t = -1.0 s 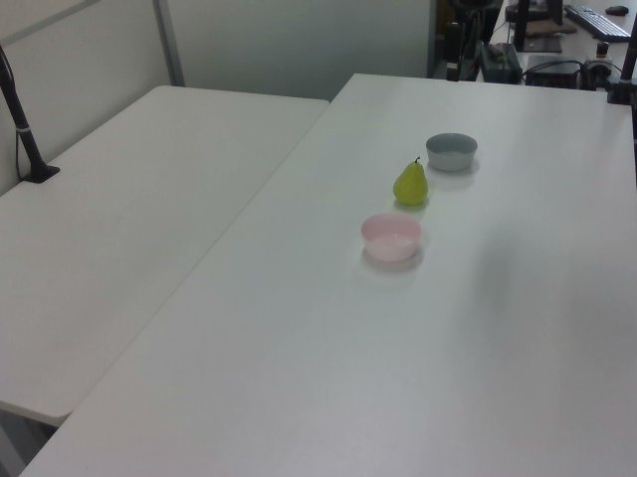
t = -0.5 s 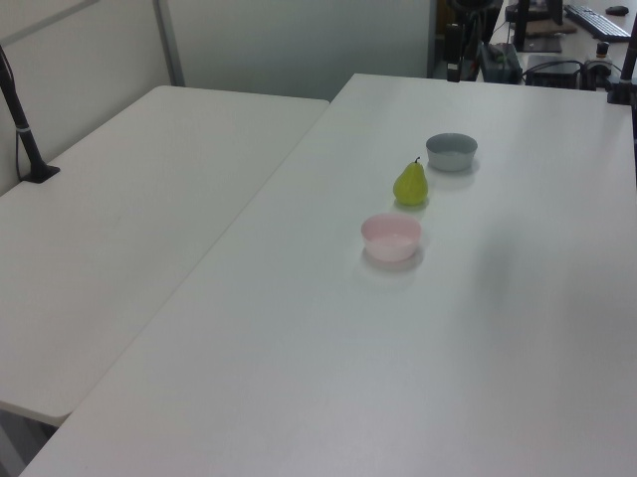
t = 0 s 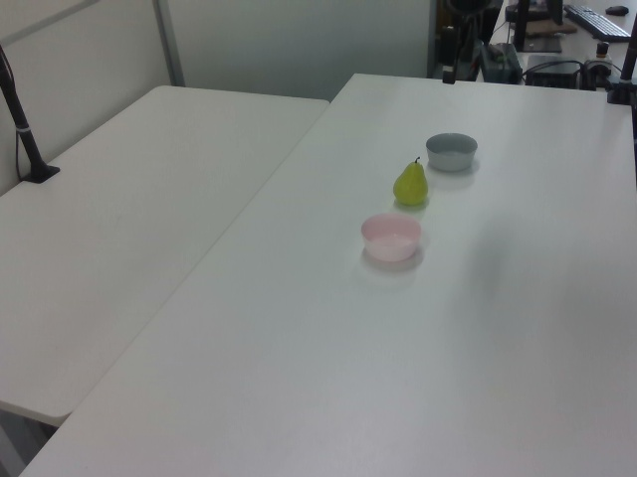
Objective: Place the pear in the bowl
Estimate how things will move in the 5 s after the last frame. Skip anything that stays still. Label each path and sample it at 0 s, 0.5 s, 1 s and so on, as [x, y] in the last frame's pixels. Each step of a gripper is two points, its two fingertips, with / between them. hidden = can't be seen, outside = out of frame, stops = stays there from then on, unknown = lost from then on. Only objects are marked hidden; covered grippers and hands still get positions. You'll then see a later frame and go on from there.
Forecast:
green pear: [411, 185] [411, 185] [411, 185] [411, 185] [411, 185] [410, 177] [406, 159] [402, 162] [397, 191] [394, 212] [389, 226]
gripper: [465, 63]/[449, 83] [443, 90]/[429, 111] [424, 131]/[412, 153] [424, 161]/[412, 183] [420, 175]/[409, 197] [419, 177]/[409, 196] [417, 144]/[407, 162] [407, 156]/[397, 176] [405, 188]/[395, 210] [399, 208]/[391, 231] [398, 208]/[387, 236]

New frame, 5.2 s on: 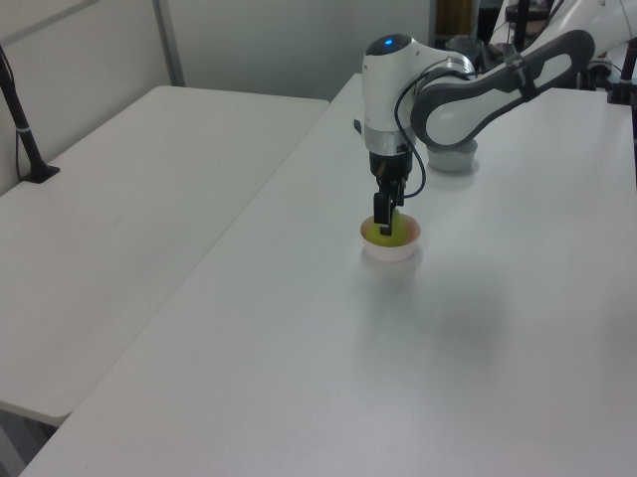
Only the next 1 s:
gripper: [398, 207]/[386, 234] [396, 167]/[383, 193] [441, 93]/[427, 117]

